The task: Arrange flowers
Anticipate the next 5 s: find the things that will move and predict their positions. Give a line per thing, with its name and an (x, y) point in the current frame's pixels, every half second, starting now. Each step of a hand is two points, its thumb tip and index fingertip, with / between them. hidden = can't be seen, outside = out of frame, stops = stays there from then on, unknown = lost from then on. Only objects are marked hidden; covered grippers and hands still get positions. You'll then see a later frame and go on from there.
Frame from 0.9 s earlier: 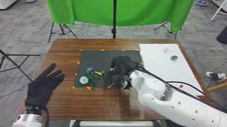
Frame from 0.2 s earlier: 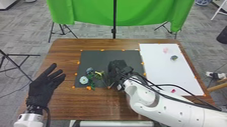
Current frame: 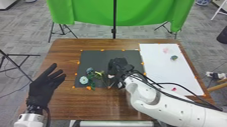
blue-gray flower head: (174, 58) (174, 58) hidden hidden hidden hidden (123, 67) (123, 70) stops
right hand: (109, 73)/(110, 70) (108, 69)/(109, 63) (150, 52)/(153, 45) (163, 58)/(164, 53) (172, 62)/(171, 59) (157, 59)/(155, 56) (128, 67)/(128, 62) (122, 72)/(122, 66) (125, 72)/(125, 65) (150, 56)/(152, 48) (161, 52)/(163, 46)

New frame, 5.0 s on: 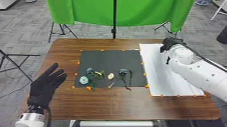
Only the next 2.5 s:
right hand: (161, 52)/(163, 46) (162, 58)/(161, 54) (167, 58)/(167, 54) (154, 66)/(155, 62) (142, 74)/(142, 70) (134, 78)/(135, 75)

